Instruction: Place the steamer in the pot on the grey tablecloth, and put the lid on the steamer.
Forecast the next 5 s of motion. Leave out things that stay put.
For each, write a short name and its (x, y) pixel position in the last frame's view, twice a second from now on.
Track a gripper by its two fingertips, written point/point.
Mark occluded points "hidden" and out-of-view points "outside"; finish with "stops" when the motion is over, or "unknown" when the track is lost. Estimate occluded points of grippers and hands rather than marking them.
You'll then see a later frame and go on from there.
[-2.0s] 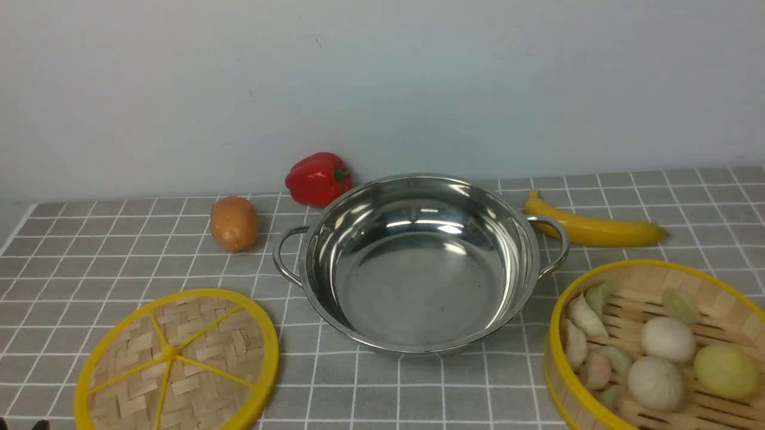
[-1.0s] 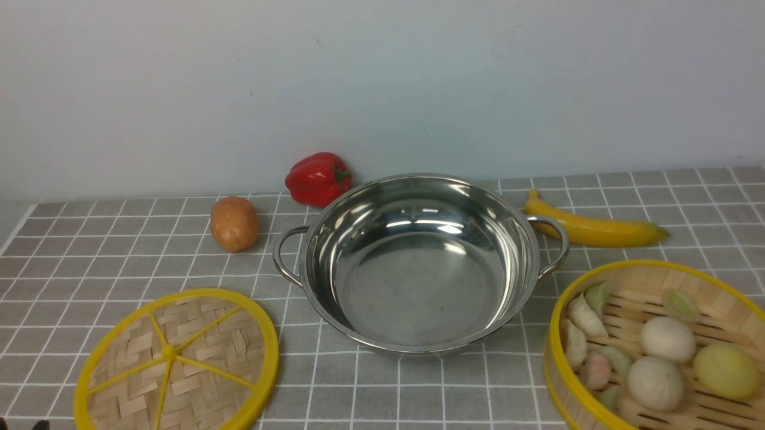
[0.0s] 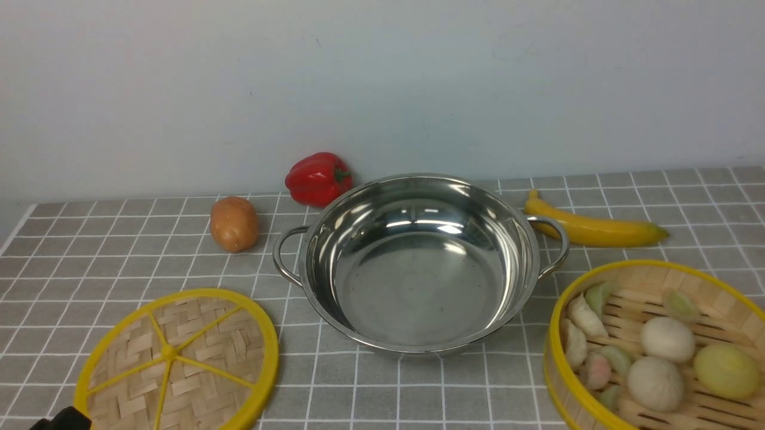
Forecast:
bamboo steamer with buns and dumplings: (665, 356) (665, 356) (665, 356) (665, 356) (665, 356) (665, 356) (665, 356) (665, 356) (665, 356) (656, 344) (606, 296)
robot's left gripper: (55, 429)/(78, 421) (75, 424)/(82, 408) outside outside outside/(36, 278) (106, 329)/(136, 329) (103, 302)/(132, 303) stops

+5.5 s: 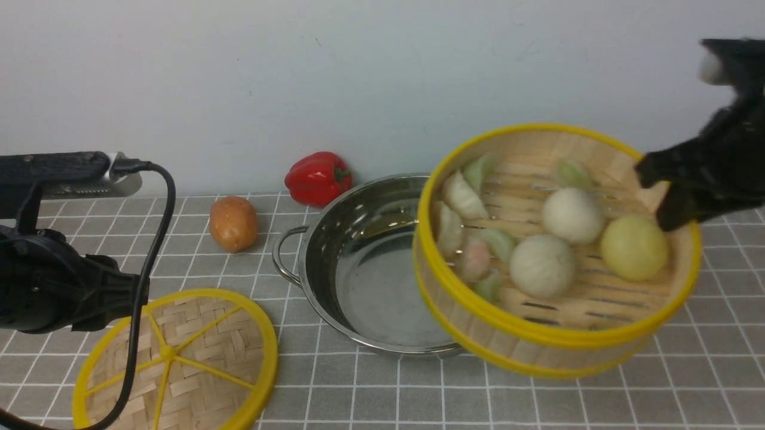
bamboo steamer with buns and dumplings: (557, 248) (429, 232) (415, 248) (418, 258) (419, 263) stops
woven lid with yellow rim: (177, 365) (177, 365) (177, 365) (177, 365) (177, 365) (177, 365) (177, 365) (177, 365) (175, 365) (122, 289) (316, 191)
robot's left gripper: (106, 300)/(136, 299) (106, 299)/(135, 299) (106, 298)/(135, 298) (106, 298)/(135, 298) (106, 298)/(135, 298) (110, 290)/(138, 290) (139, 332)/(165, 331) (151, 344)/(176, 343) (161, 349)/(180, 347) (118, 298)/(132, 298) (278, 149)/(290, 150)
robot's right gripper: (676, 224)/(685, 224) (486, 184)/(493, 182) (498, 198)/(505, 196) (493, 231)/(500, 230) (485, 235)/(504, 230) (484, 206)/(525, 194) outside outside outside outside outside

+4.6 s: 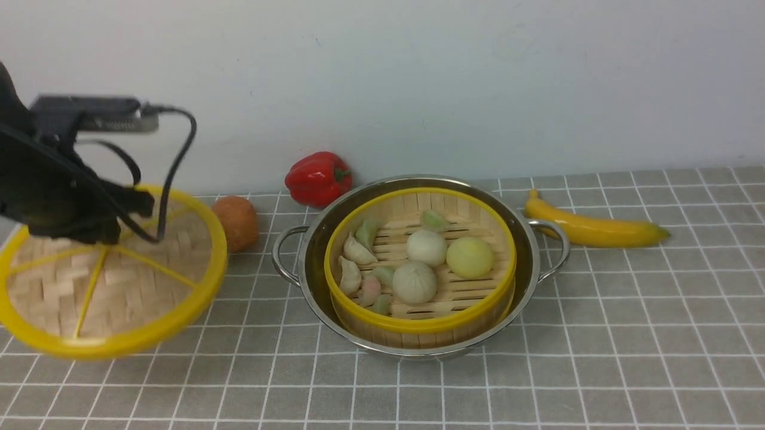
woven lid with yellow rim: (110, 271) (333, 201) (407, 245) (417, 254) stops
robot's left gripper: (103, 244)/(117, 245) (330, 164)/(342, 166) (401, 208)/(412, 211) (414, 216)/(425, 218) (413, 216)/(424, 218) (412, 217)/(423, 219) (416, 219)/(427, 222) (419, 220)/(430, 222) (388, 168)/(424, 179) outside (93, 200)/(93, 200)

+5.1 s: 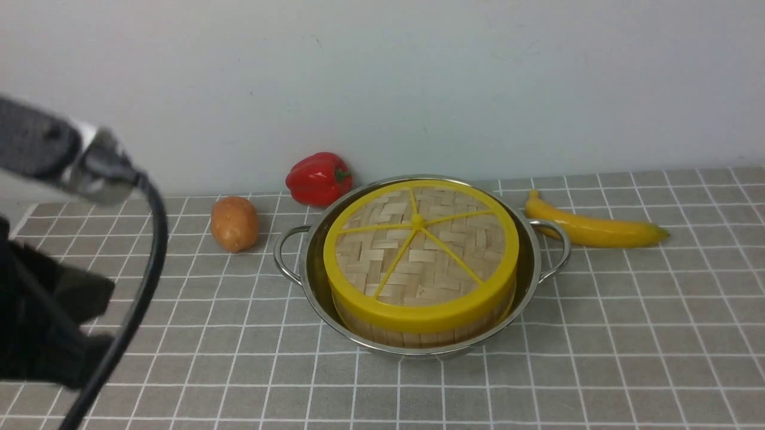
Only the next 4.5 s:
robot's left gripper: (91, 275)/(91, 275) (66, 356)/(66, 357) (27, 343)/(31, 344) (2, 411)/(9, 412) outside outside outside stops

